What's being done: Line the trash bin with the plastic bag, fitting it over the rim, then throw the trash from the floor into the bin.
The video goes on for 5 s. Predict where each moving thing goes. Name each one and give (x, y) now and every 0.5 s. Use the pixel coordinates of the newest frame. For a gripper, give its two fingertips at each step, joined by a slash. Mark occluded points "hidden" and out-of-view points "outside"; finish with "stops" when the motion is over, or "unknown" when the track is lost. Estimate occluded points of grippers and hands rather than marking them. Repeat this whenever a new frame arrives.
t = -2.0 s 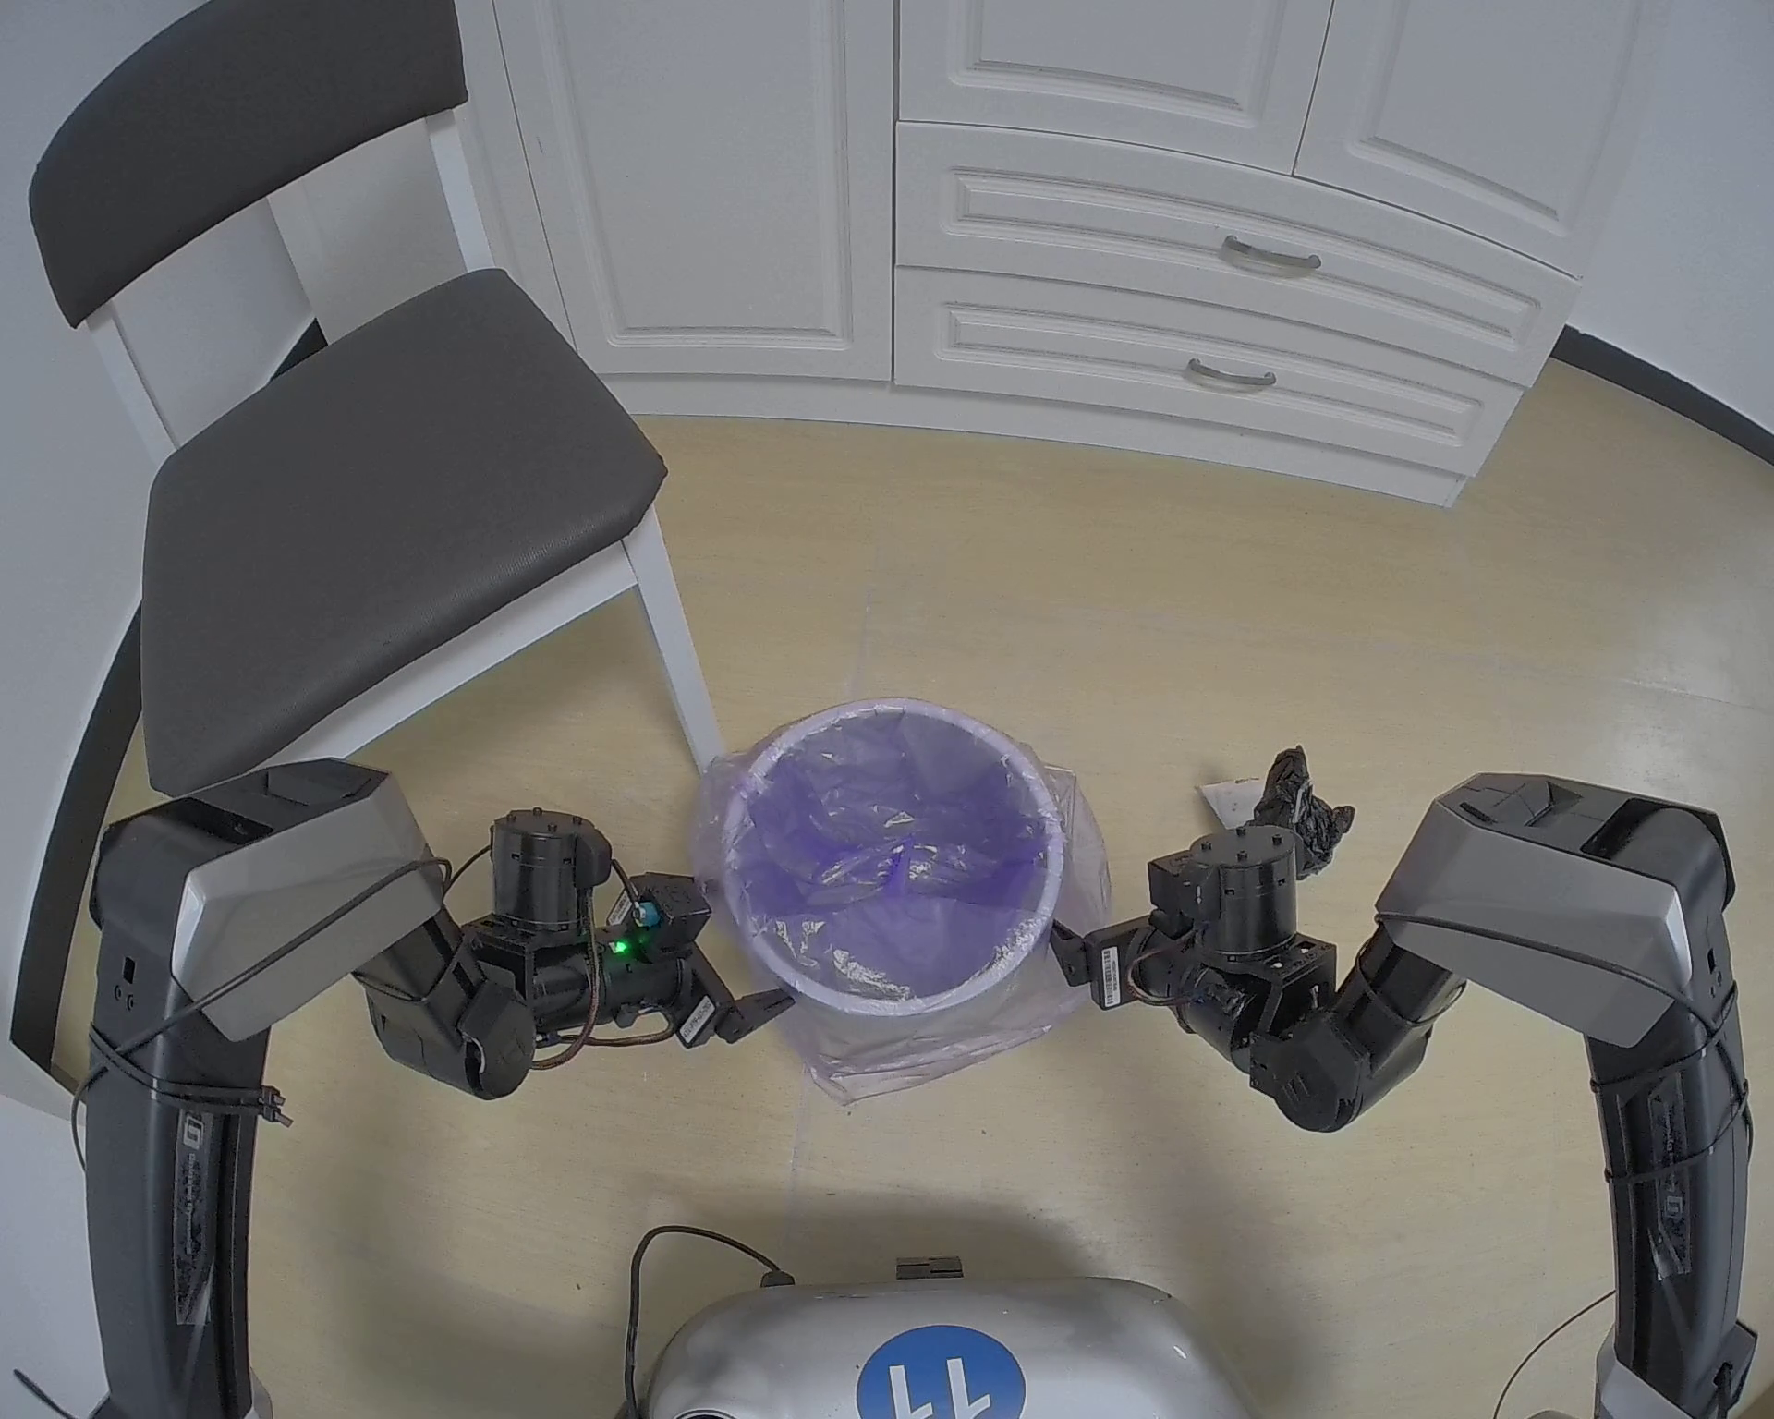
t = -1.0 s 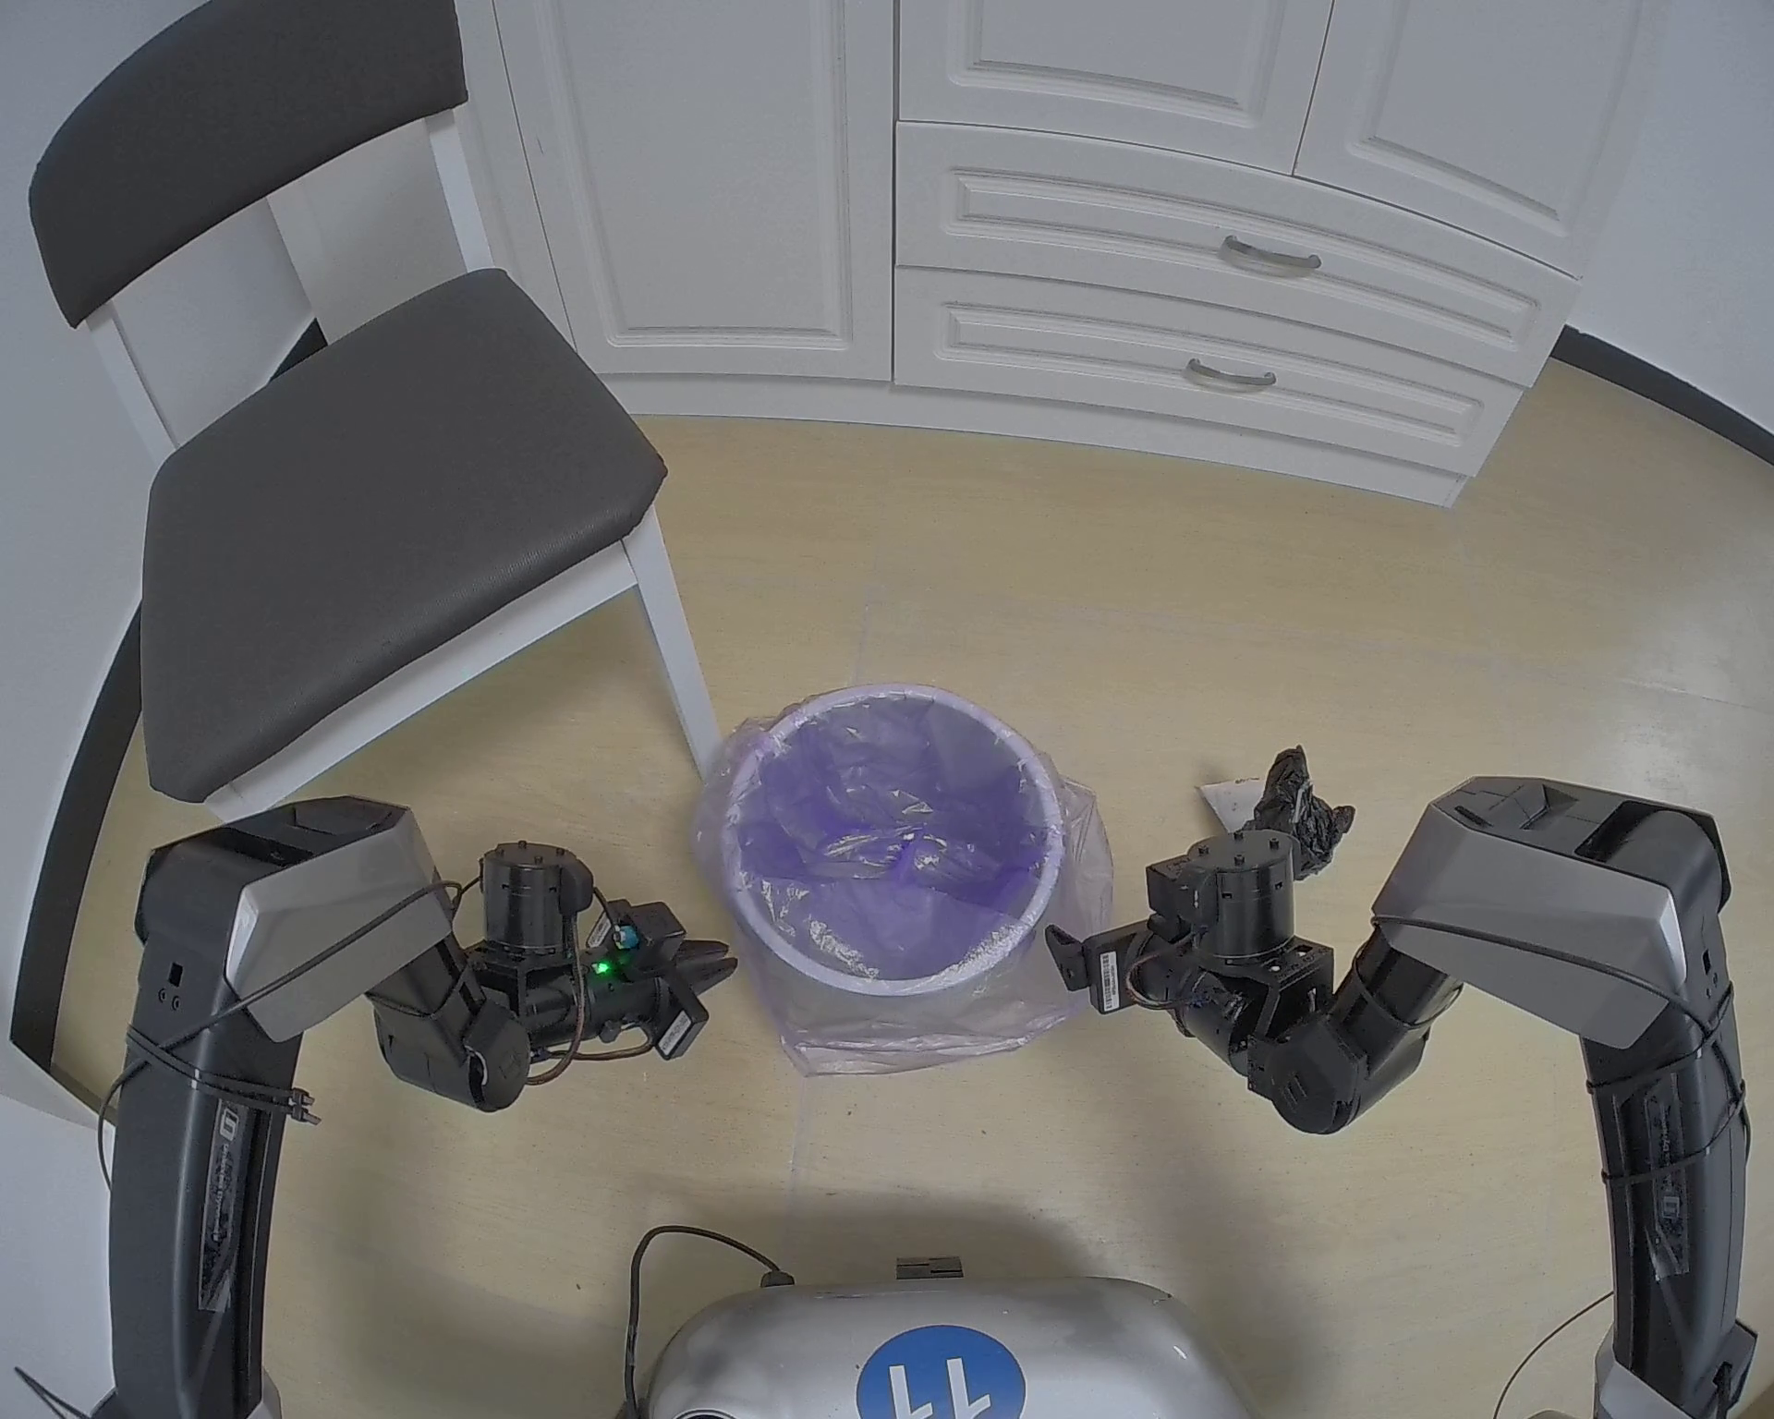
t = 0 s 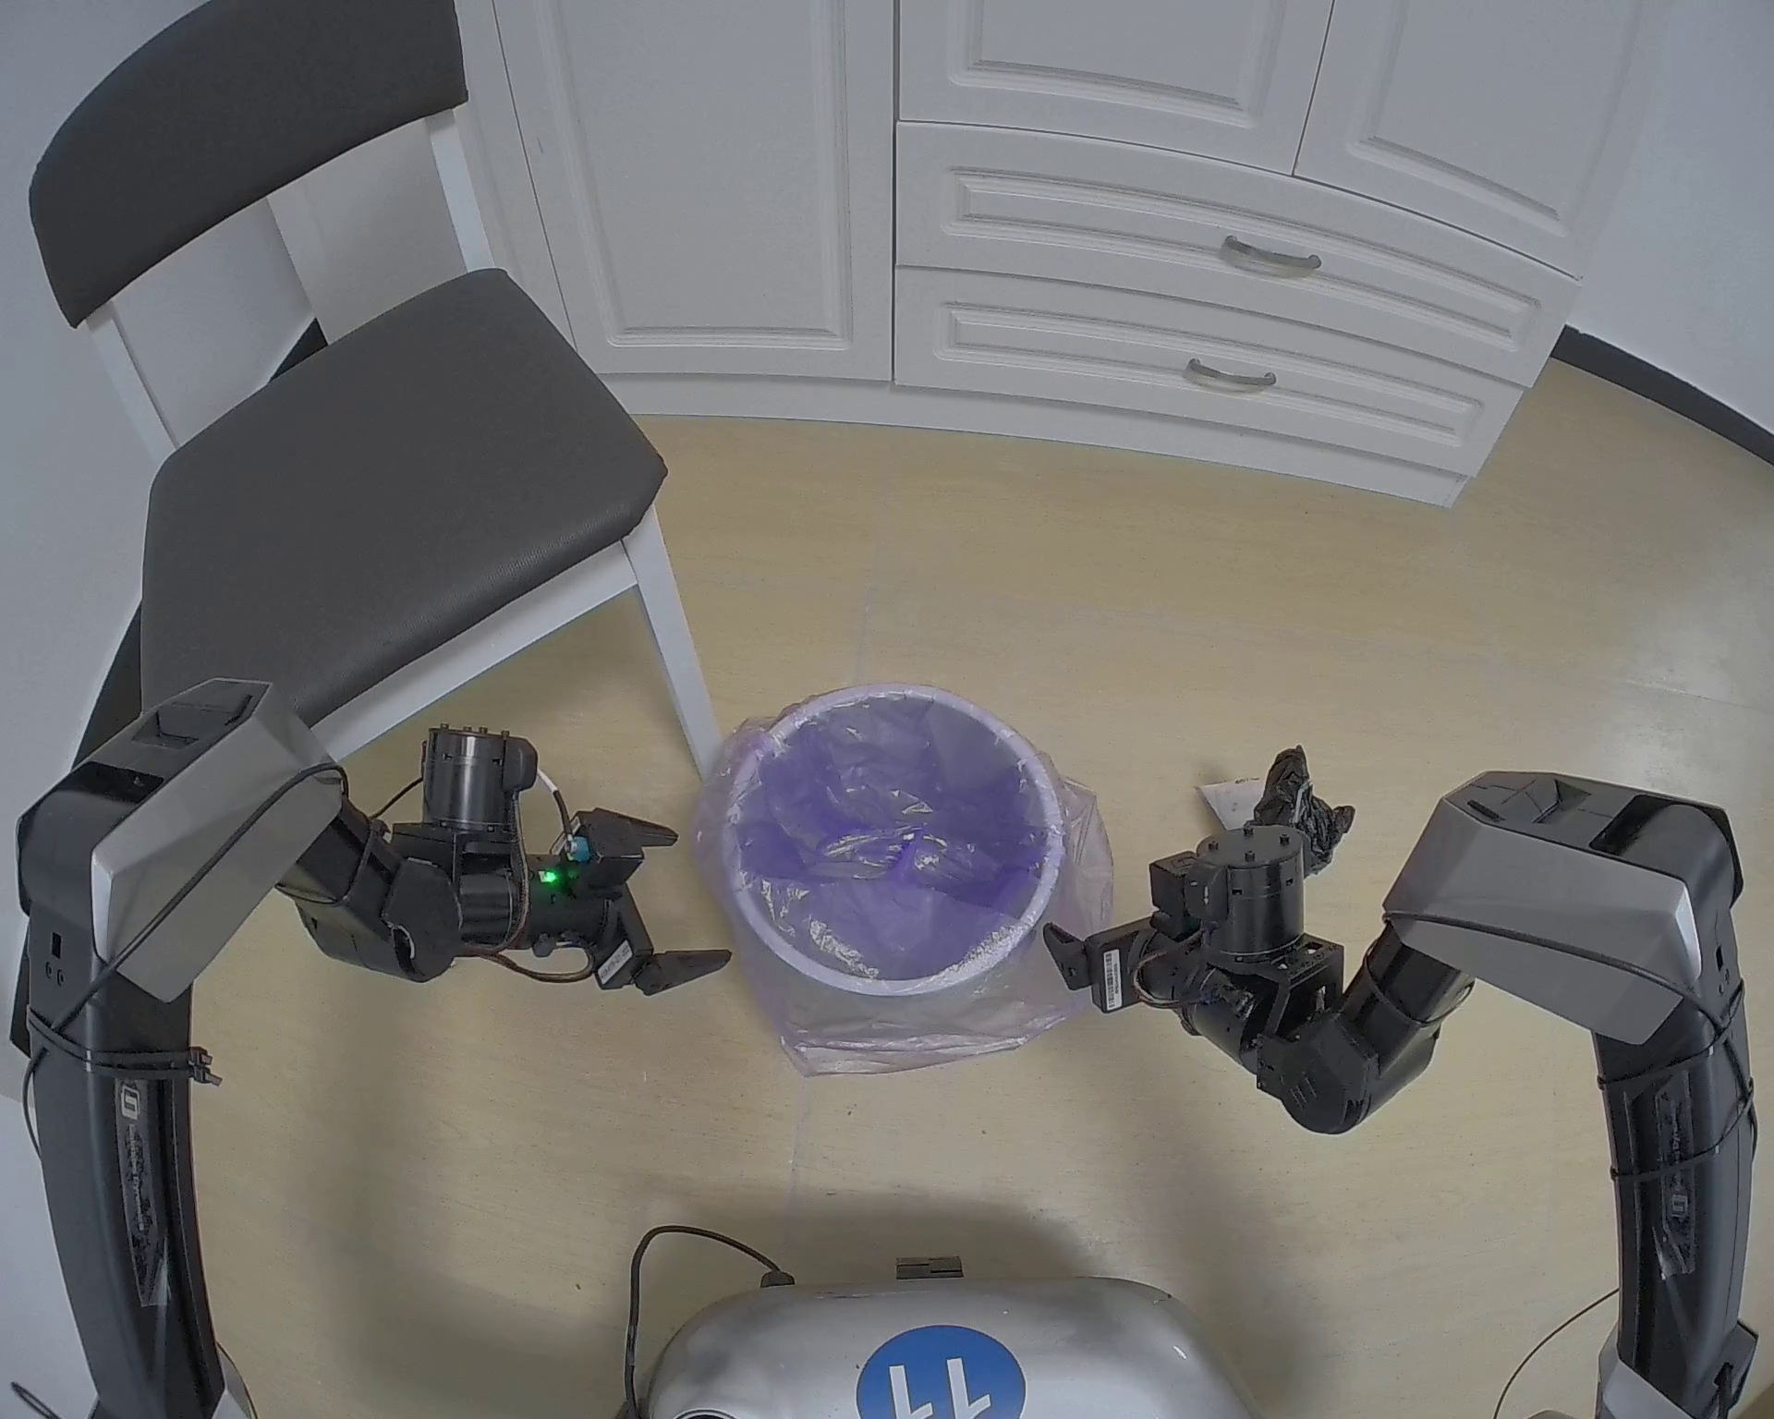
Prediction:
robot's left gripper: (670, 841)/(722, 954) (716, 846)/(764, 962) (739, 909)/(741, 915) (751, 948)/(754, 954) (742, 933)/(759, 968) (684, 946)/(737, 1055) (632, 861)/(713, 978) (590, 859)/(683, 960) (516, 885)/(612, 978) (474, 868)/(574, 964) (484, 871)/(584, 970)
robot's right gripper: (1055, 929)/(1170, 892) (1056, 927)/(1172, 891) (1056, 929)/(1171, 892) (1056, 937)/(1170, 899) (1056, 943)/(1170, 905) (1057, 973)/(1170, 925) (1016, 956)/(1123, 930) (1010, 971)/(1115, 964) (1083, 862)/(1194, 846) (1071, 827)/(1177, 827) (1064, 896)/(1163, 898)

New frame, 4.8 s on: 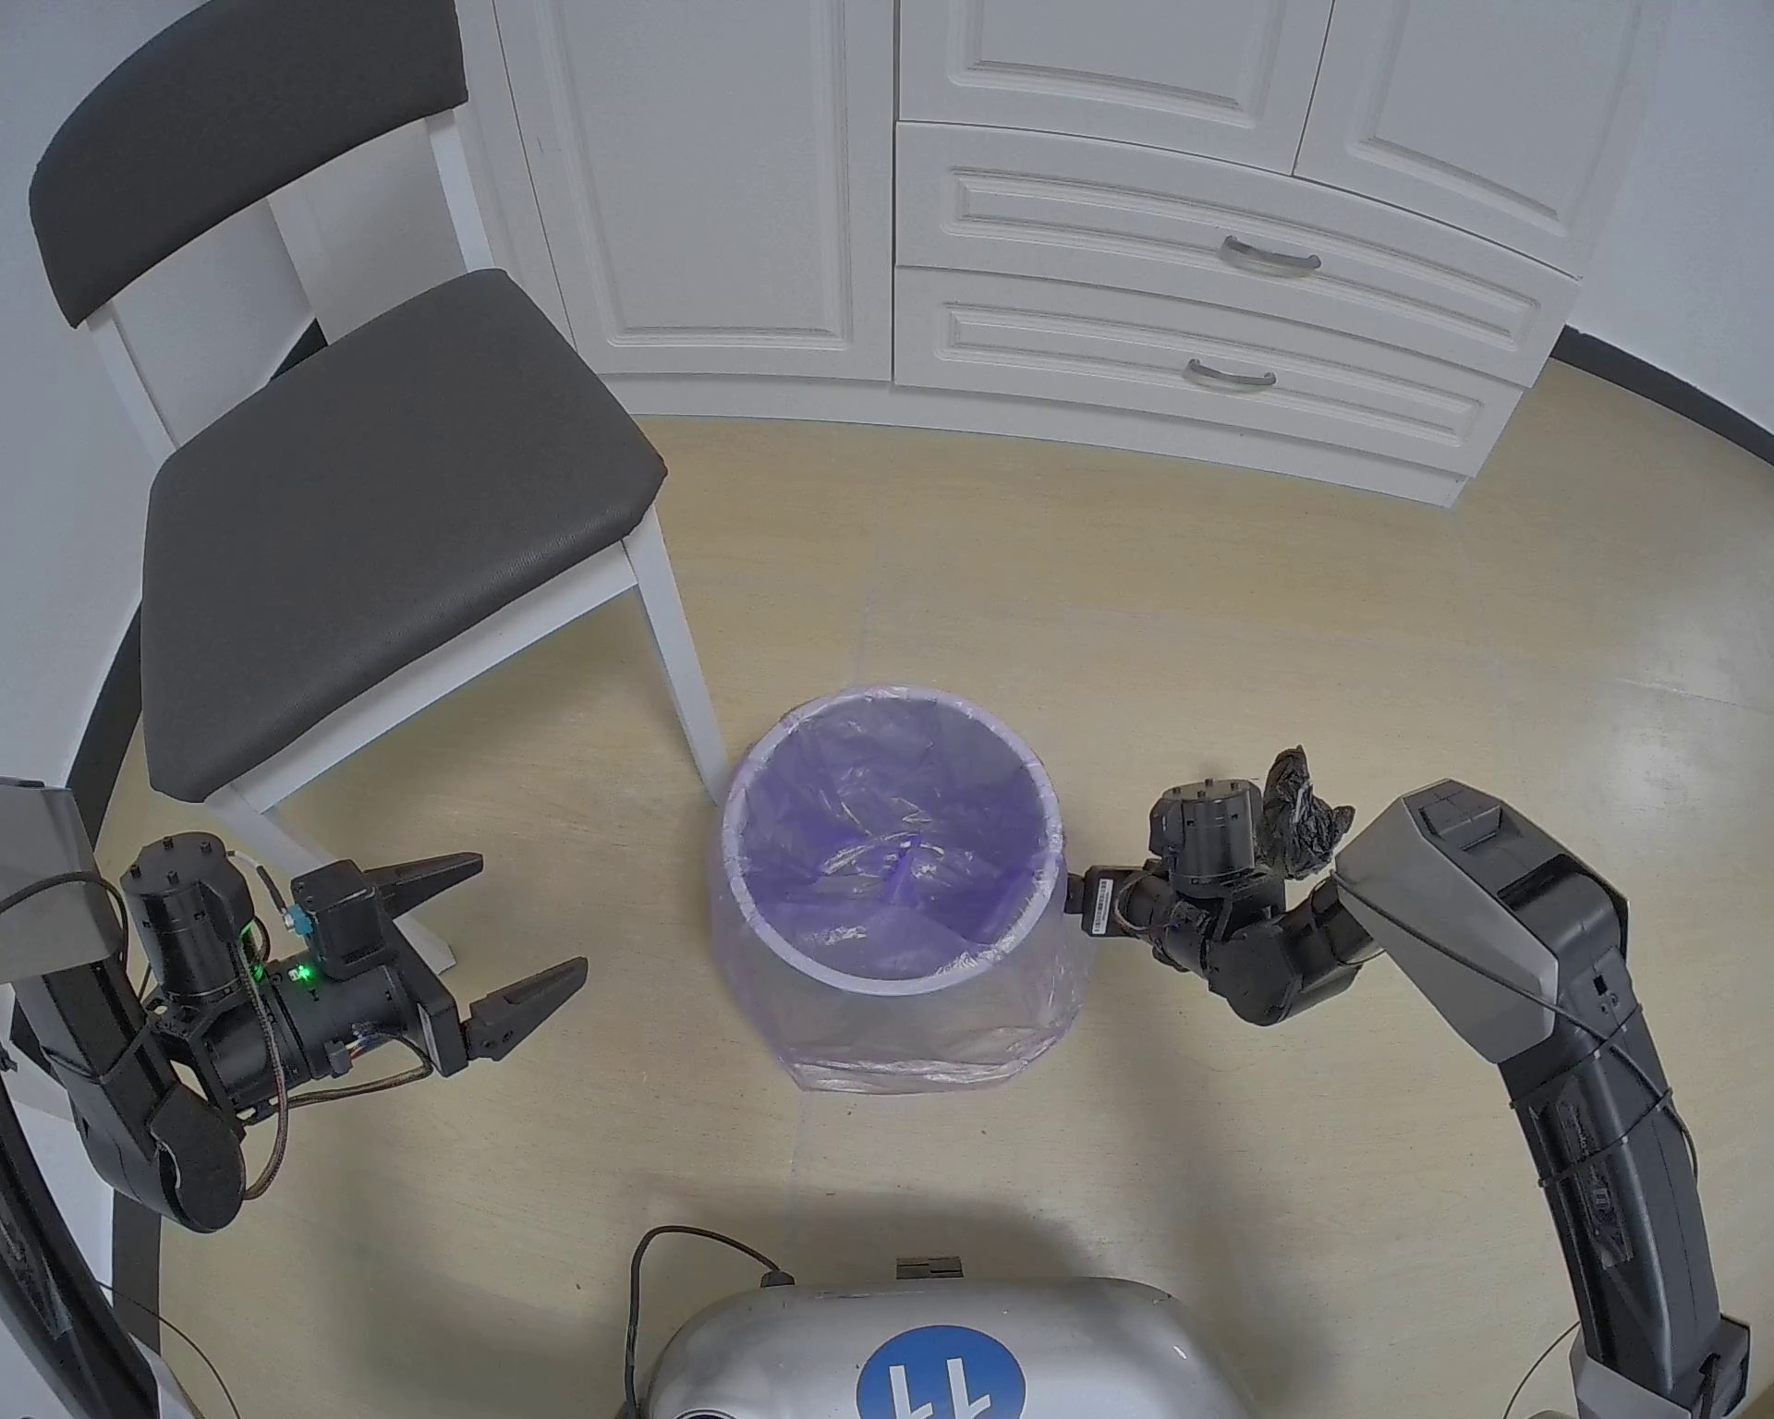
robot's left gripper: (476, 866)/(576, 963) (490, 874)/(589, 974) (458, 851)/(565, 961) (248, 719)/(392, 744) (189, 767)/(334, 813) (201, 754)/(355, 836) (248, 834)/(412, 944) (249, 856)/(418, 981) (237, 846)/(408, 971) stops
robot's right gripper: (1060, 876)/(1161, 878) (1071, 885)/(1171, 888) (1162, 762)/(1278, 756) (1360, 690)/(1476, 680) (1409, 656)/(1511, 650) (1357, 704)/(1452, 705) (1291, 777)/(1395, 757) (1051, 974)/(1173, 894) (874, 1101)/(1006, 1020) (749, 1021)/(893, 969) (783, 949)/(910, 931)

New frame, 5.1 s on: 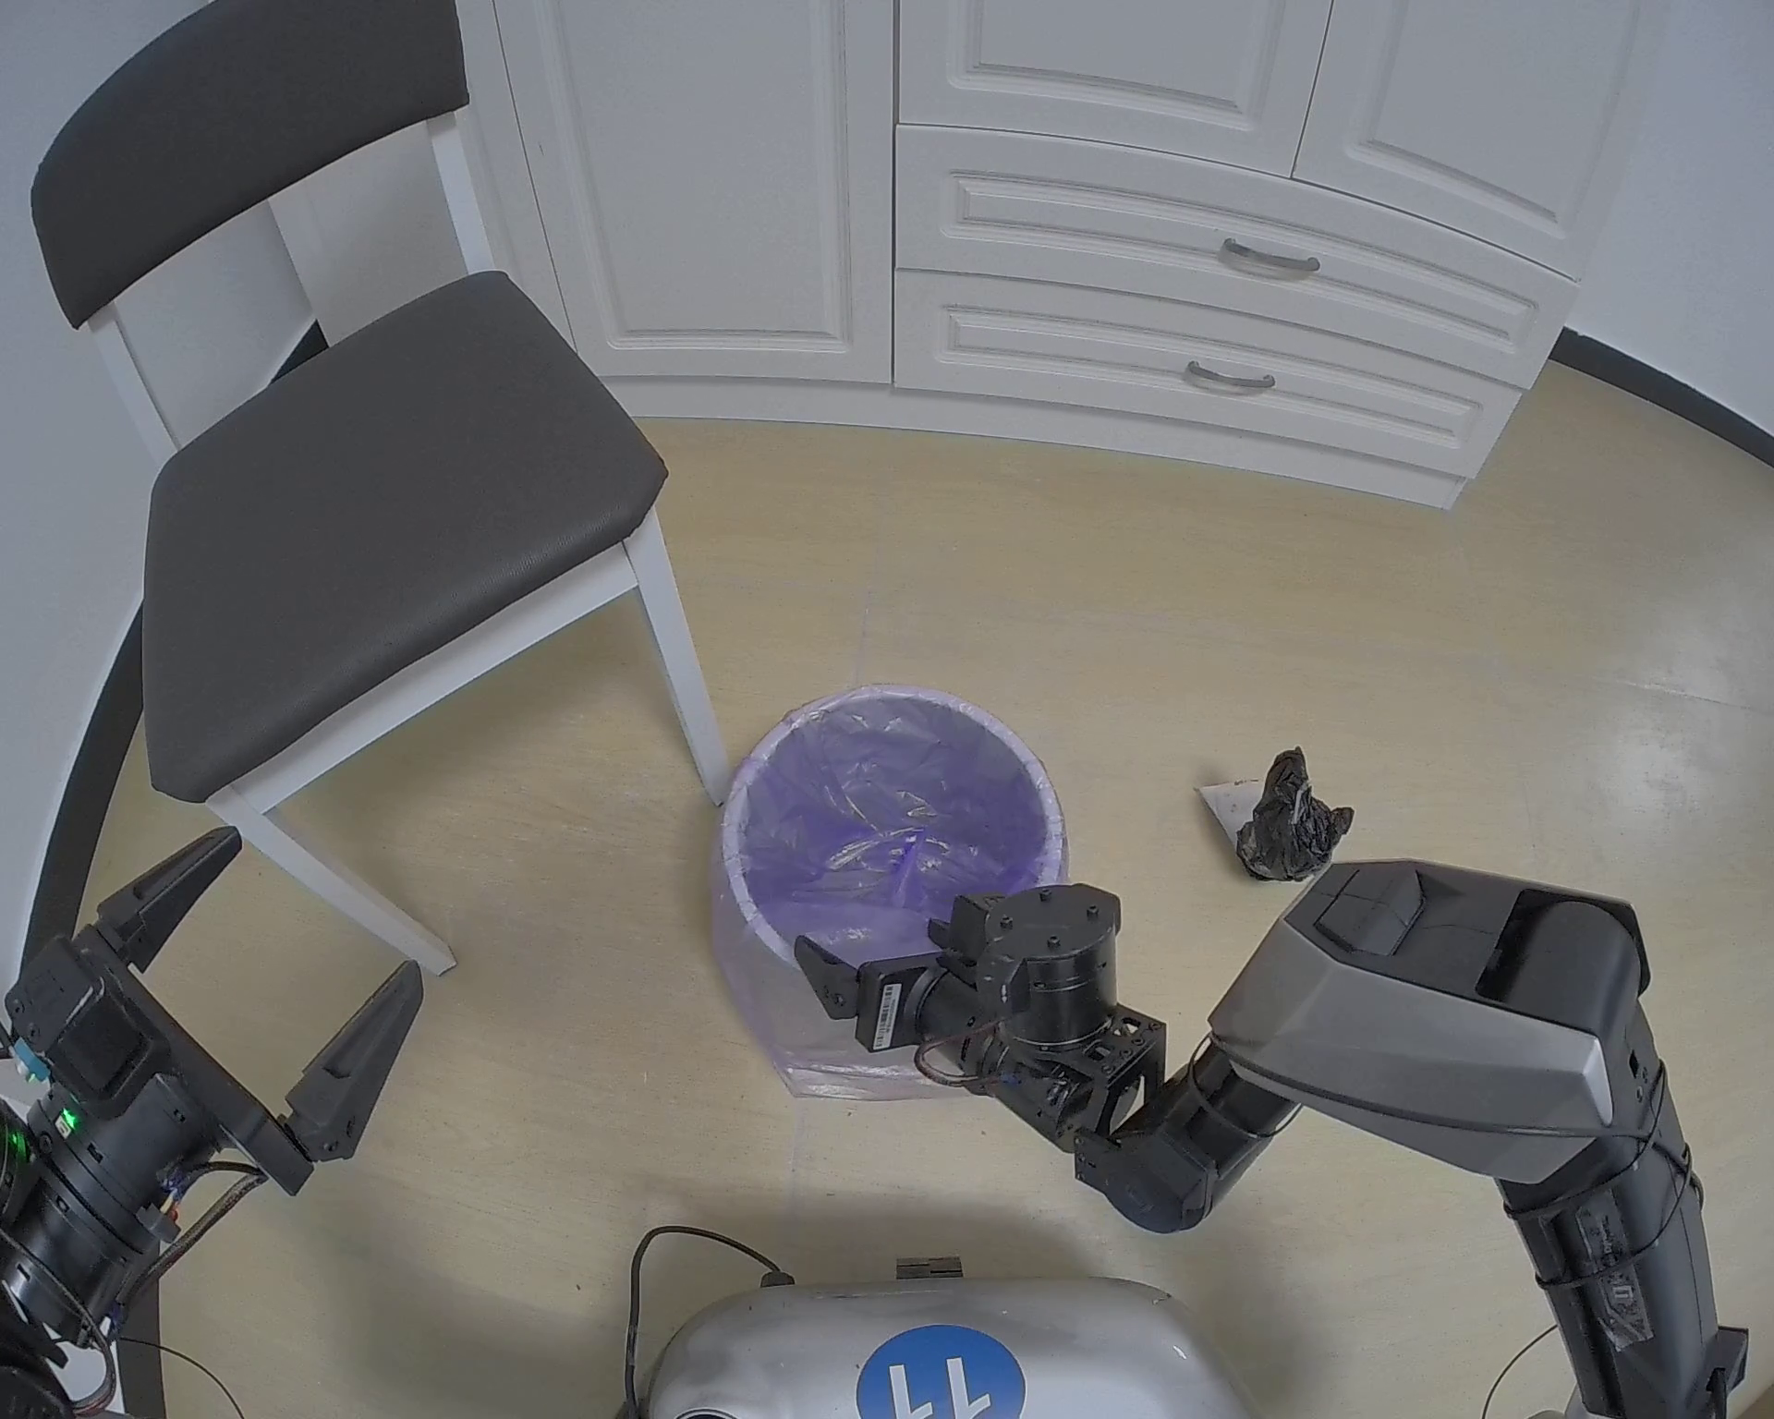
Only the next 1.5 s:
round purple trash bin: (892, 848) (901, 873) (873, 898) (873, 898)
translucent purple plastic bag: (895, 895) (904, 917) (884, 937) (887, 937)
robot's left gripper: (235, 843)/(405, 969) (236, 847)/(407, 973) (262, 881)/(431, 1011) (412, 1020)/(561, 1111)
robot's right gripper: (803, 944)/(928, 927) (884, 886)/(1003, 882) (872, 831)/(996, 838) (964, 757)/(1101, 740)

